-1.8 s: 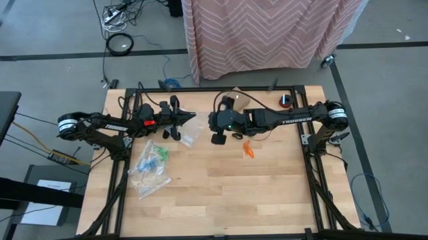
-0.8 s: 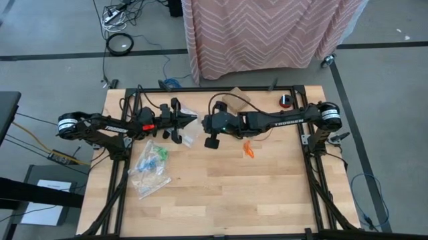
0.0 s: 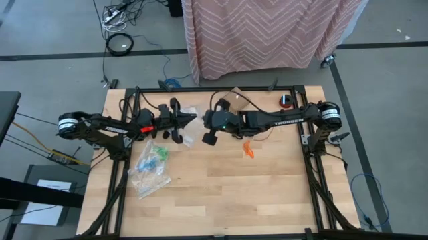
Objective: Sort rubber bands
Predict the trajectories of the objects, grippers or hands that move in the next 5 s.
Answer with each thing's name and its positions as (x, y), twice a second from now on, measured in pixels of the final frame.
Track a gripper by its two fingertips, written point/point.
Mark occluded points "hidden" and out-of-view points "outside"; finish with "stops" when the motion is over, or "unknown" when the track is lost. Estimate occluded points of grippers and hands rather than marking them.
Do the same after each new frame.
small clear plastic bag: (193, 121) (193, 123) (193, 125) (193, 125) (195, 128) (199, 131) (203, 135) stops
robot's left gripper: (196, 116)/(196, 116) (197, 119)/(197, 119) (199, 122)/(199, 122) (198, 123)/(197, 123) (199, 125)/(199, 125) stops
robot's right gripper: (203, 117)/(203, 117) (203, 115)/(203, 115) (199, 123)/(199, 123) (204, 120)/(204, 120) (207, 122)/(207, 122) (214, 121)/(214, 121) (216, 127)/(216, 126) (213, 129)/(212, 125) (210, 130)/(210, 126) (209, 132)/(209, 128) (209, 125)/(209, 121)

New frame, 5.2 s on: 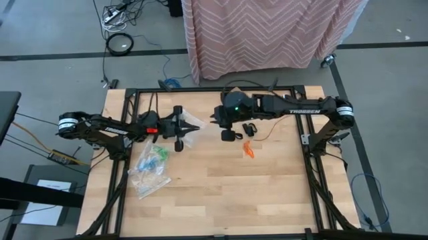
small clear plastic bag: (203, 134) (203, 131) (203, 131) (204, 130) (204, 129) (204, 129) (204, 127) stops
robot's left gripper: (199, 128)/(199, 128) (202, 128)/(202, 128) (203, 127)/(203, 127) (203, 127)/(203, 127) (203, 127)/(203, 127) (202, 126)/(202, 126) (203, 128)/(203, 129) (199, 113)/(200, 118) (198, 119)/(201, 125) (205, 125)/(205, 125) (209, 122)/(209, 122)
robot's right gripper: (210, 122)/(210, 119) (210, 122)/(210, 118) (213, 126)/(212, 122) (212, 126)/(212, 123) (212, 126)/(211, 122) (208, 129)/(208, 127) (208, 118)/(208, 118) (211, 117)/(211, 117) (216, 114)/(216, 114) (212, 115)/(212, 115) (211, 116)/(211, 116)

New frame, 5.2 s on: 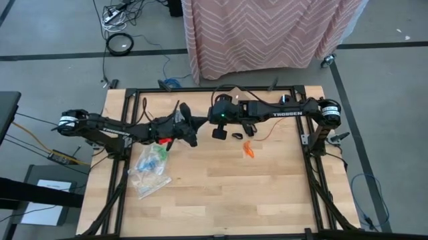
small clear plastic bag: (204, 125) (204, 126) (204, 126) (205, 127) (205, 128) (204, 129) (203, 129) (203, 130) (202, 131) (202, 132) (203, 135)
robot's left gripper: (208, 119)/(208, 119) (207, 118)/(207, 118) (212, 120)/(212, 120) (208, 122)/(208, 122) (209, 123)/(209, 123) (212, 122)/(212, 122) (211, 124)/(211, 124) (210, 124)/(210, 124) (205, 123)/(205, 123) (206, 135)/(206, 135) (205, 150)/(205, 150)
robot's right gripper: (211, 117)/(211, 117) (211, 118)/(211, 118) (211, 118)/(211, 118) (212, 119)/(212, 119) (213, 120)/(213, 120) (211, 123)/(211, 123) (210, 123)/(210, 123) (210, 126)/(210, 126) (209, 130)/(209, 130) (210, 126)/(210, 126) (210, 125)/(210, 125)

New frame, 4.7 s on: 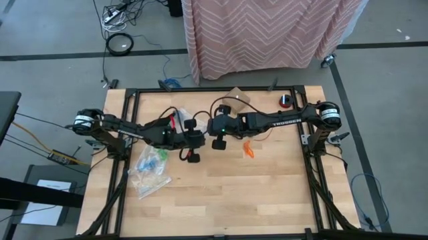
small clear plastic bag: (202, 133) (203, 137) (204, 138) (204, 139) (203, 139) (203, 140) (204, 142) (205, 144) (205, 145) (206, 146) (209, 147)
robot's left gripper: (205, 140)/(205, 140) (205, 158)/(205, 158) (205, 137)/(205, 137) (206, 135)/(206, 135) (207, 132)/(207, 132) (206, 134)/(206, 134) (207, 130)/(207, 130) (207, 133)/(207, 133) (204, 147)/(204, 147) (206, 157)/(206, 157) (209, 158)/(209, 158)
robot's right gripper: (210, 125)/(210, 125) (212, 123)/(212, 123) (213, 125)/(213, 125) (211, 129)/(211, 129) (210, 129)/(210, 129) (209, 130)/(209, 130) (208, 134)/(208, 134) (208, 138)/(208, 138) (208, 134)/(208, 134) (209, 132)/(209, 132) (211, 131)/(211, 131)

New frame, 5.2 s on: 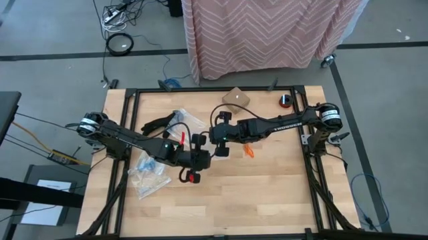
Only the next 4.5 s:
robot's left gripper: (209, 158)/(209, 158) (208, 151)/(208, 151) (211, 142)/(211, 142) (211, 137)/(211, 137) (211, 138)/(211, 138) (210, 138)/(210, 138) (206, 147)/(206, 147) (204, 156)/(204, 156) stops
robot's right gripper: (212, 131)/(212, 131) (214, 130)/(214, 130) (213, 130)/(213, 130) (211, 131)/(211, 131) (210, 134)/(210, 134) (210, 137)/(210, 137) (208, 137)/(208, 137) (210, 136)/(210, 136) (209, 140)/(209, 139) (212, 140)/(212, 131)

